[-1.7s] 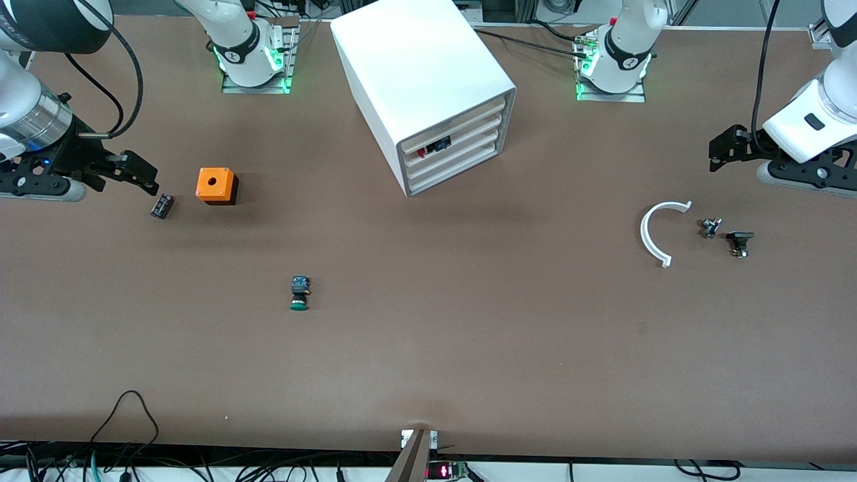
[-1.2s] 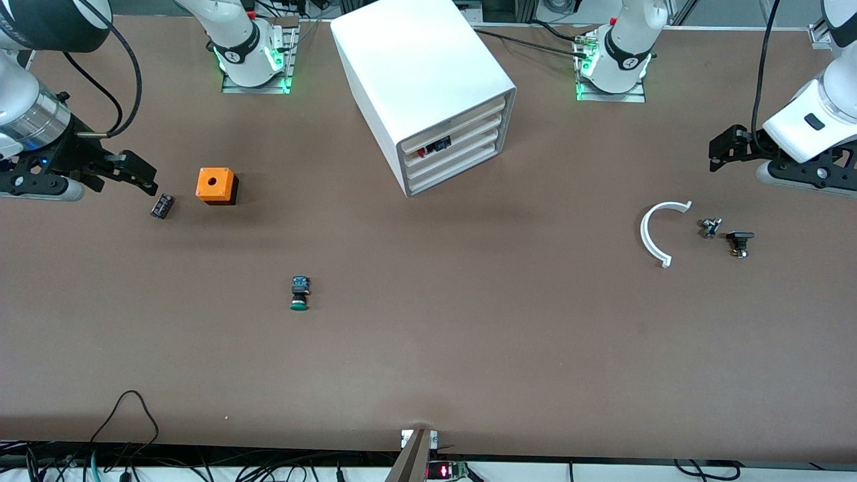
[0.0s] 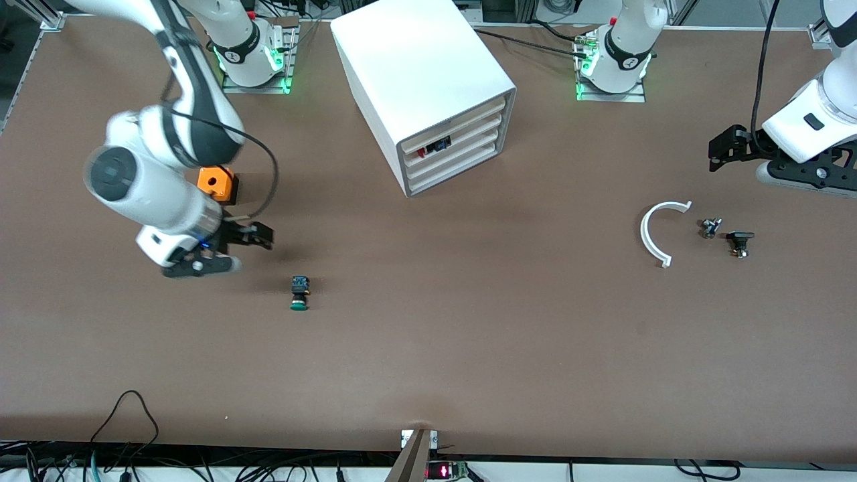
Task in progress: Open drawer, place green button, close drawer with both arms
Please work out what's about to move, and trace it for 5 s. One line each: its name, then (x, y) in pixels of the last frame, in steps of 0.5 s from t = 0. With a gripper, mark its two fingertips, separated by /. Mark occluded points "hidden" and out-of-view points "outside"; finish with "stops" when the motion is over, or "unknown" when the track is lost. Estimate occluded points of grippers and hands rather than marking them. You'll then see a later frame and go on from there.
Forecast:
green push button: (300, 293) (300, 293) (300, 293) (299, 293) (293, 289) (280, 278) (271, 264) (289, 251) (310, 239) (339, 232) (370, 226)
white drawer: (427, 112) (427, 112) (427, 112) (427, 112) (427, 112) (427, 112) (427, 112) (427, 112) (427, 112) (435, 124) (454, 152)
robot's left gripper: (712, 167)/(768, 176) (707, 165)/(761, 174) (676, 156)/(723, 168) (616, 143)/(645, 164) (563, 176)/(575, 200) (512, 179)/(515, 200) (482, 159)/(484, 174) (473, 150)/(475, 164) (466, 143)/(468, 154) (464, 148)/(465, 151) (491, 182)/(492, 184)
robot's right gripper: (229, 251)/(268, 247) (272, 280)/(308, 275) (282, 289)/(314, 284) (292, 291)/(307, 289) (293, 282)/(309, 282) (274, 266)/(291, 268) (267, 251)/(286, 253) (293, 233)/(312, 238) (319, 224)/(333, 237) (337, 218)/(345, 236) (353, 216)/(357, 235)

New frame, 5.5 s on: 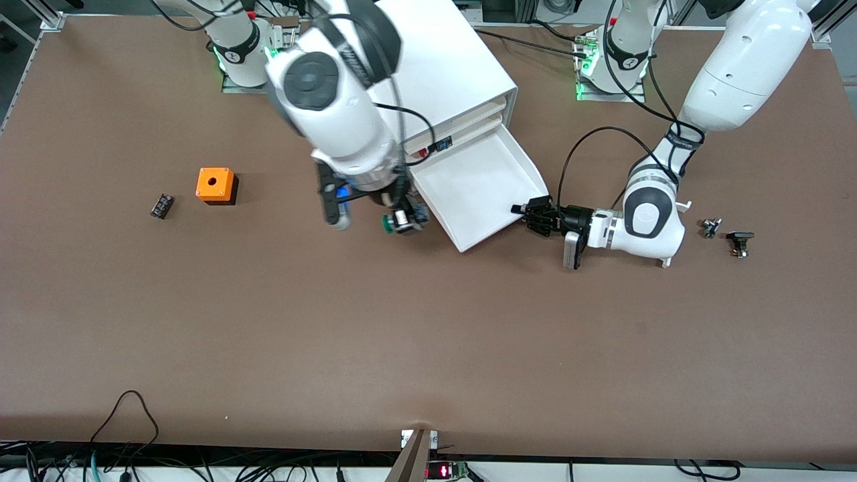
green push button: (400, 220) (455, 218) (474, 224) (479, 232) stops
robot's left gripper: (511, 210)/(511, 212) (516, 218)/(518, 226) (532, 211)/(535, 231) (565, 209)/(570, 223) (574, 207)/(587, 211) (581, 208)/(602, 211) (566, 213)/(602, 210) (556, 229)/(598, 222) (532, 257)/(569, 244) (515, 263)/(547, 247) (494, 252)/(524, 235)
robot's right gripper: (413, 210)/(418, 228) (470, 209)/(475, 224) (480, 217)/(486, 231) (484, 226)/(490, 238) (481, 222)/(493, 247) (439, 235)/(457, 267) (345, 244)/(375, 275) (269, 247)/(315, 260) (195, 238)/(245, 245) (119, 211)/(173, 216) (83, 187)/(140, 192)

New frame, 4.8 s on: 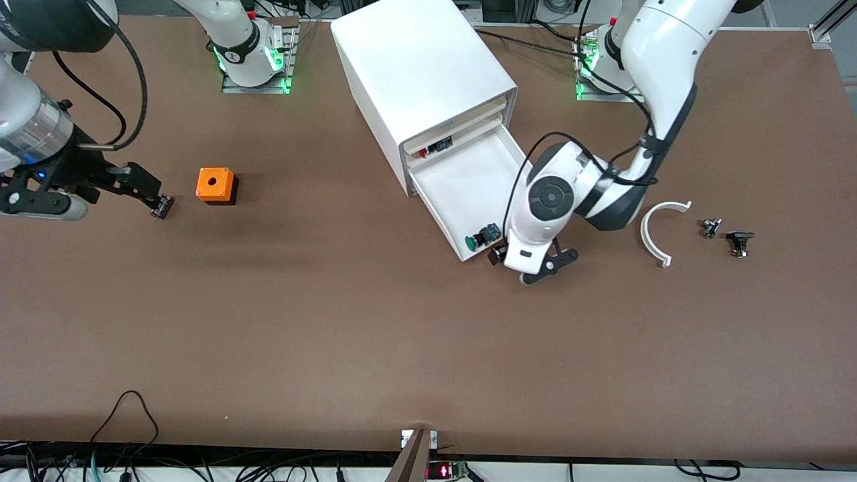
green push button: (482, 237) (481, 236) (466, 212) (451, 189) (439, 171) (434, 163) stops
white drawer: (478, 187) (477, 186) (462, 163) (446, 139) (434, 121) (428, 114) stops
robot's left gripper: (499, 257)/(531, 240) (492, 249)/(523, 233) (473, 229)/(505, 215) (460, 204)/(493, 192) (452, 183)/(485, 172) (447, 174)/(480, 162) (444, 169)/(477, 158) (472, 195)/(508, 184) (532, 202)/(576, 200) (629, 198)/(678, 210) (689, 184)/(742, 200)
robot's right gripper: (98, 198)/(153, 204) (70, 182)/(125, 184) (61, 153)/(118, 155) (61, 152)/(118, 154) (59, 152)/(116, 154) (57, 152)/(114, 154) (53, 151)/(111, 154) stops

